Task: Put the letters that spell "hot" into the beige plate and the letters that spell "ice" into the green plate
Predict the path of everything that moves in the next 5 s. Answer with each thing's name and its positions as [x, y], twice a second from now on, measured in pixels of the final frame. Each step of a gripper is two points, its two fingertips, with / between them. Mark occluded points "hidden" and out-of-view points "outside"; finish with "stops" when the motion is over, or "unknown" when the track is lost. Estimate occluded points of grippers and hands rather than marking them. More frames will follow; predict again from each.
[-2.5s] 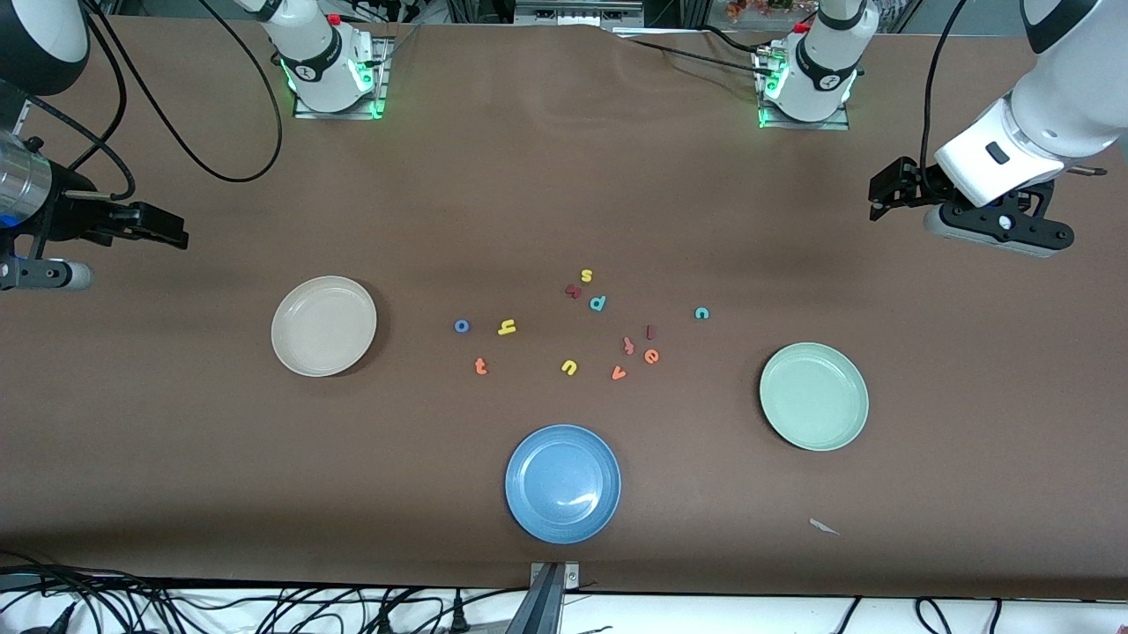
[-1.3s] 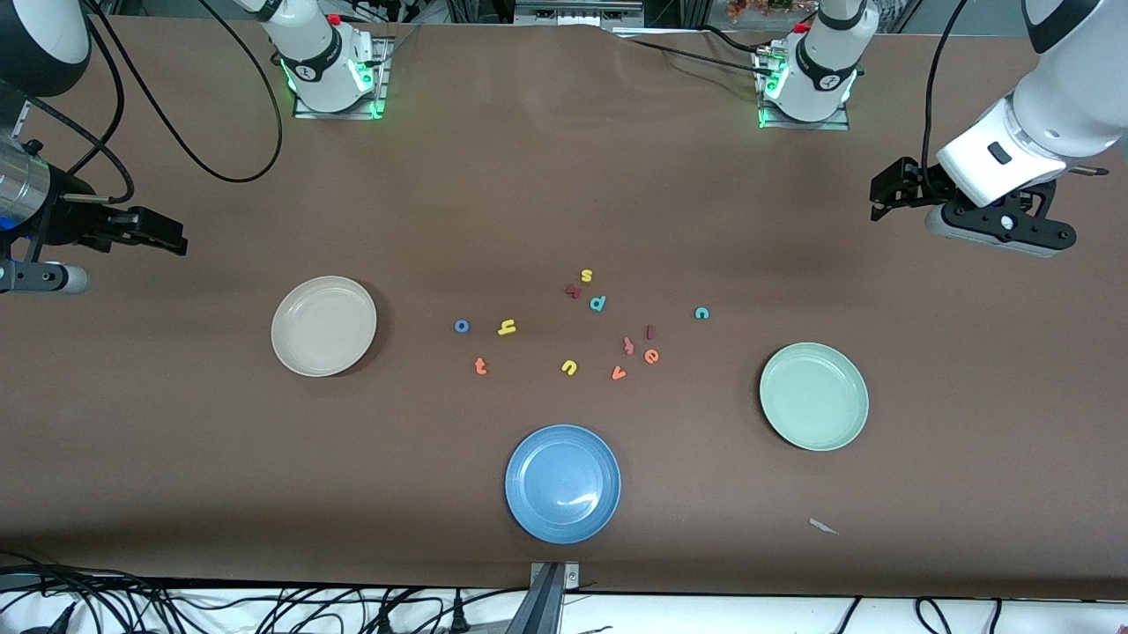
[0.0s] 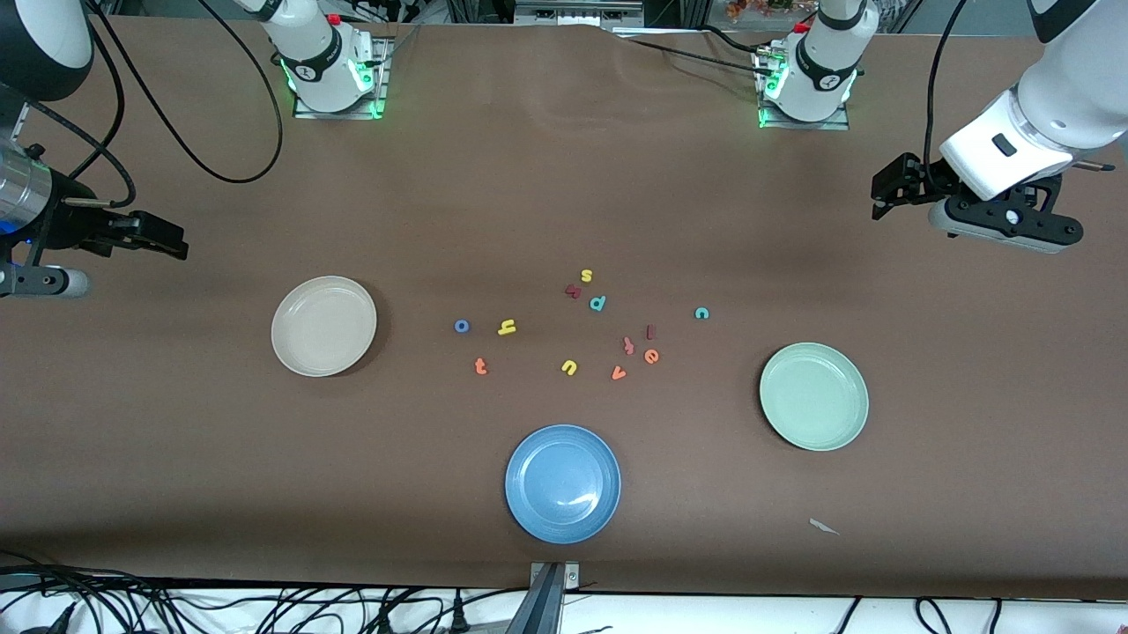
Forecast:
robot's left gripper: [877, 213]/[946, 229] [877, 213]/[946, 229] [877, 213]/[946, 229] [880, 212]/[950, 228] [882, 212]/[952, 228] [881, 212]/[951, 228] [881, 212]/[951, 228] [881, 212]/[951, 228] [881, 212]/[951, 228] [838, 207]/[904, 227] [741, 243]/[794, 269]
robot's right gripper: [115, 250]/[183, 253] [115, 251]/[183, 253] [115, 251]/[183, 253] [116, 251]/[184, 254] [116, 252]/[184, 255] [116, 253]/[184, 256] [116, 253]/[185, 256] [118, 253]/[186, 256] [156, 254]/[222, 258] [271, 281]/[330, 290] [367, 297]/[417, 307]

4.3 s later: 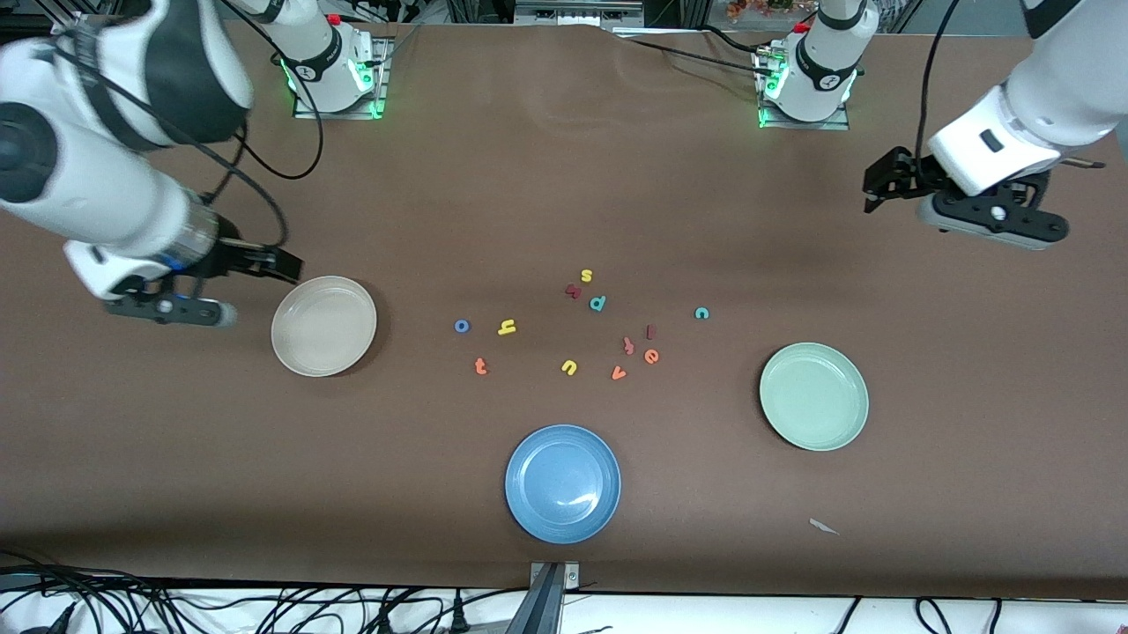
robot's left gripper: [868, 207]/[937, 224] [769, 230]/[826, 255] [722, 268]/[773, 290] [686, 276]/[734, 288] [677, 290]/[723, 295] [675, 300]/[713, 303] [679, 305]/[712, 307] [693, 312]/[706, 312] [698, 317]/[711, 318] [752, 338]/[766, 340] [819, 371]/[836, 375]
robot's right gripper: [231, 270]/[293, 278] [336, 292]/[390, 301] [416, 305]/[463, 312] [430, 317]/[475, 322] [439, 325]/[475, 329] [452, 325]/[476, 328] [459, 327]/[472, 328] [442, 332]/[456, 333] [360, 327]/[375, 326] [328, 326]/[343, 324] [340, 323]/[387, 313]

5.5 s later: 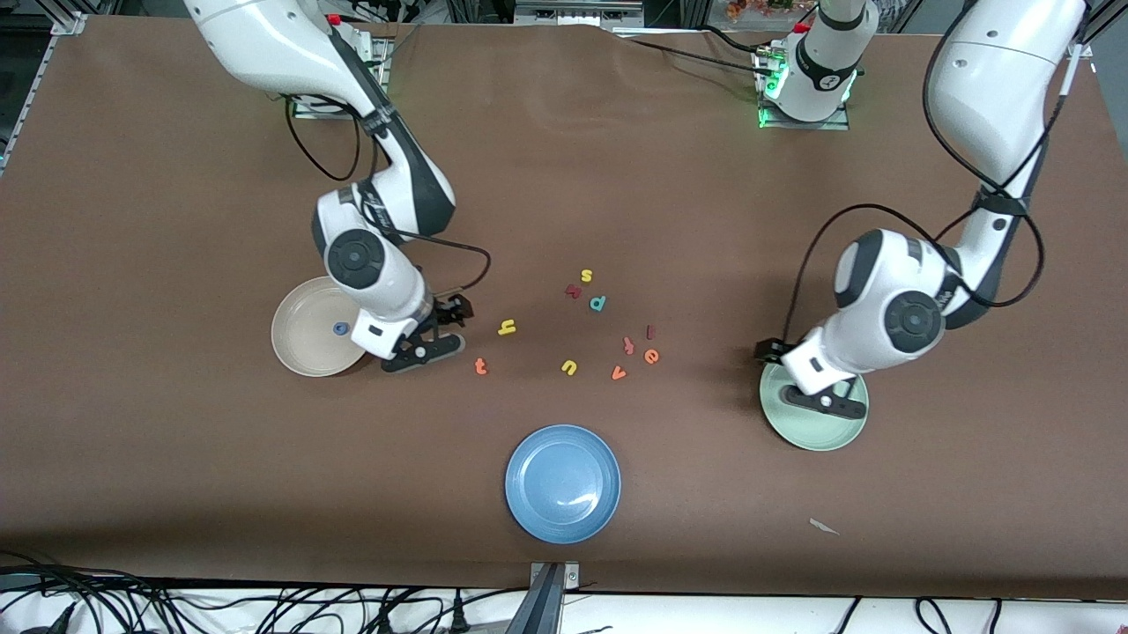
orange letter t: [479, 366] [479, 366] [479, 366] [479, 366] [472, 366] [433, 366] hidden hidden [324, 333] stops
dark red letter i: [649, 331] hidden hidden hidden hidden hidden hidden hidden hidden [779, 379] [779, 379]
robot's left gripper: [764, 360]/[810, 372] [671, 322]/[716, 338] [637, 315]/[668, 325] [633, 318]/[663, 328] [638, 332]/[649, 335] [659, 335]/[664, 336] [714, 351]/[719, 352] [783, 371]/[791, 375] [758, 363]/[798, 381] [677, 337]/[724, 352] [654, 347]/[686, 355]
robot's right gripper: [412, 338]/[458, 323] [445, 355]/[492, 353] [461, 358]/[506, 360] [465, 360]/[498, 361] [475, 363]/[484, 363] [438, 362]/[448, 362] [365, 346]/[374, 344] [315, 326]/[326, 322] [350, 322]/[393, 314] [428, 312]/[473, 318] [473, 315]/[511, 336]

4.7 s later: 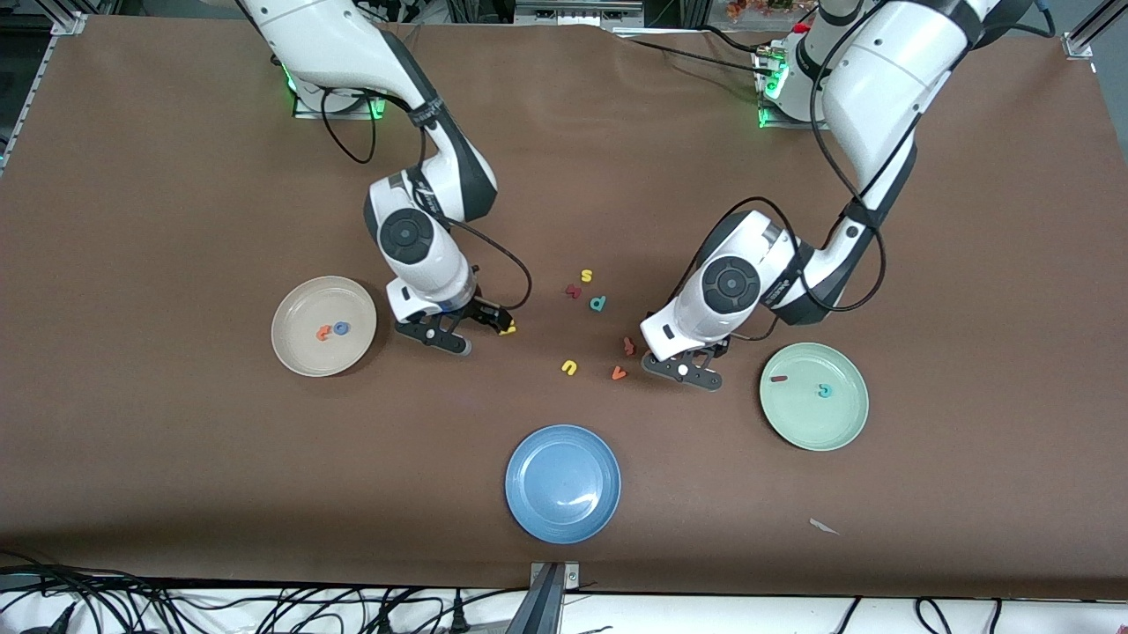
yellow letter h: [508, 328] hidden hidden hidden hidden hidden hidden hidden hidden [322, 333] [322, 333]
robot's left gripper: [656, 337]/[696, 350] [644, 352]/[675, 359] [633, 353]/[662, 359] [638, 360]/[665, 365] [637, 358]/[664, 364] [643, 358]/[665, 362] [648, 356]/[662, 359] [687, 366]/[701, 369] [769, 389]/[787, 394] [763, 377]/[814, 393] [782, 337]/[839, 354]
robot's right gripper: [455, 313]/[498, 328] [485, 315]/[520, 341] [486, 316]/[517, 342] [489, 319]/[515, 341] [494, 320]/[517, 339] [503, 322]/[517, 334] [504, 321]/[516, 330] [428, 328]/[443, 333] [345, 330]/[362, 330] [306, 325]/[340, 324] [306, 316]/[357, 314]

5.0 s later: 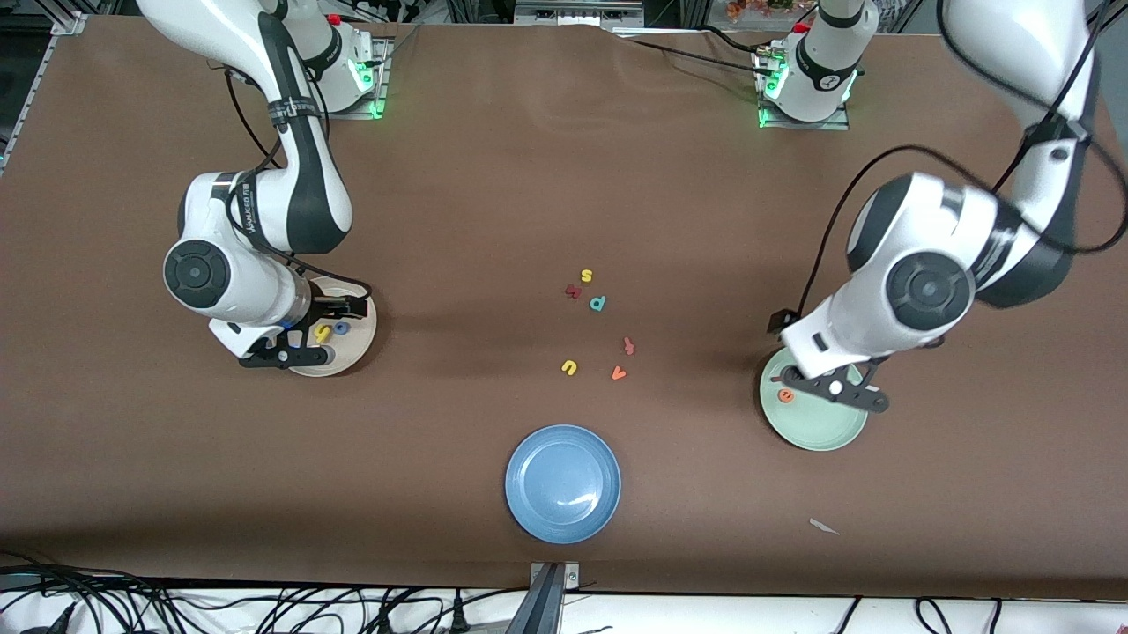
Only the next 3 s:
robot's left gripper: [785, 334]/[843, 351] [855, 257]/[925, 268] [962, 214]/[1033, 221] [966, 202]/[1039, 210] stops
robot's right gripper: [306, 315]/[357, 314] [296, 306]/[348, 306] [232, 287]/[286, 288] [165, 224]/[228, 225] [122, 207]/[189, 211] [124, 215]/[189, 219] [126, 222]/[193, 226]

